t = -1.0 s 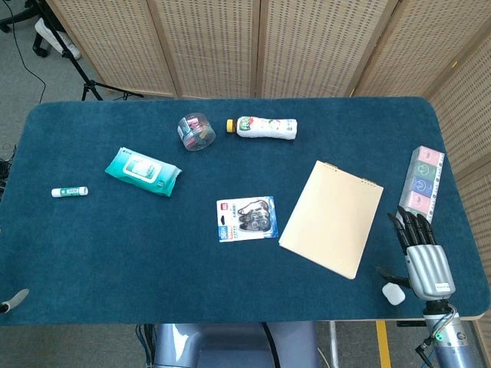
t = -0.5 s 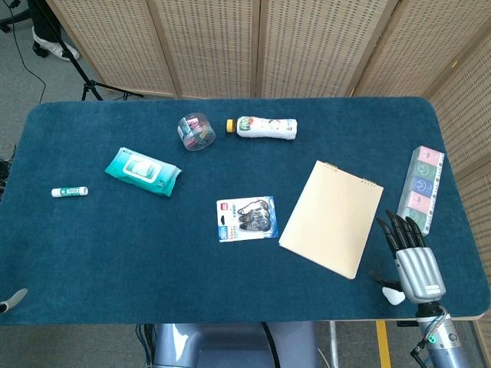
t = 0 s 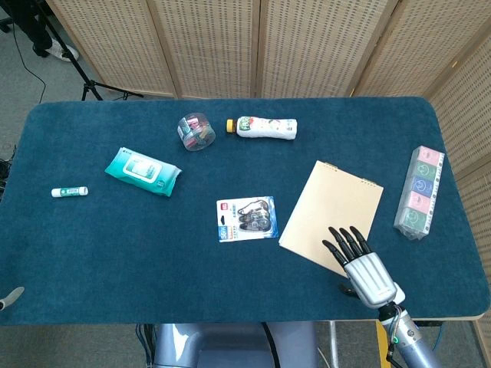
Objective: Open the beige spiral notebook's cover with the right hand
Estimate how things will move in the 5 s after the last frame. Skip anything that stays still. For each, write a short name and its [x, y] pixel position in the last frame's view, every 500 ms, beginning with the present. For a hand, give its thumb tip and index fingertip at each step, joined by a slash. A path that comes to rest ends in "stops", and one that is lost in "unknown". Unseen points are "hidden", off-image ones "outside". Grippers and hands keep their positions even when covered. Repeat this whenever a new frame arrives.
beige spiral notebook: [332, 219] [332, 219] [332, 219] [332, 218] [332, 216] [331, 212] [331, 208] [330, 203] [329, 197] stops
right robot hand: [339, 286]/[323, 241] [335, 286]/[312, 248] [341, 278]/[318, 246] [344, 273]/[322, 243] [344, 269]/[325, 241] [343, 265]/[325, 239] [342, 260]/[325, 235] [342, 254]/[326, 230] [341, 246]/[328, 224] [342, 241]/[335, 227] [342, 243]/[334, 228]

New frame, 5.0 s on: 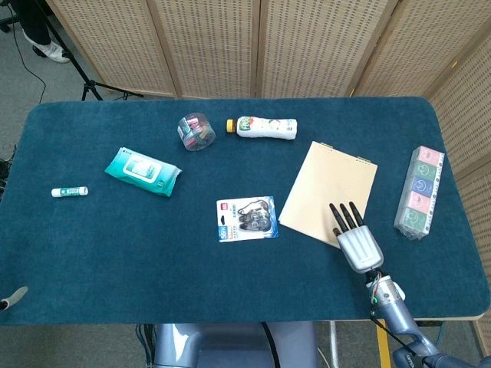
beige spiral notebook: [329, 196] [328, 212] [325, 236] [319, 251] [312, 266] [311, 271] [310, 268] [315, 257] [327, 234] [329, 229] [328, 229]
correction tape blister pack: [247, 219] [244, 220] [238, 223] stops
right robot hand: [342, 243]/[334, 228] [334, 257]/[322, 245] [323, 280]/[309, 272] [318, 297]/[305, 291] [315, 314]/[302, 311] [316, 317]/[303, 314] [326, 256]/[317, 249] [348, 202]/[348, 192] [379, 162]/[381, 156] [378, 152]/[404, 115] [381, 180]/[408, 127]

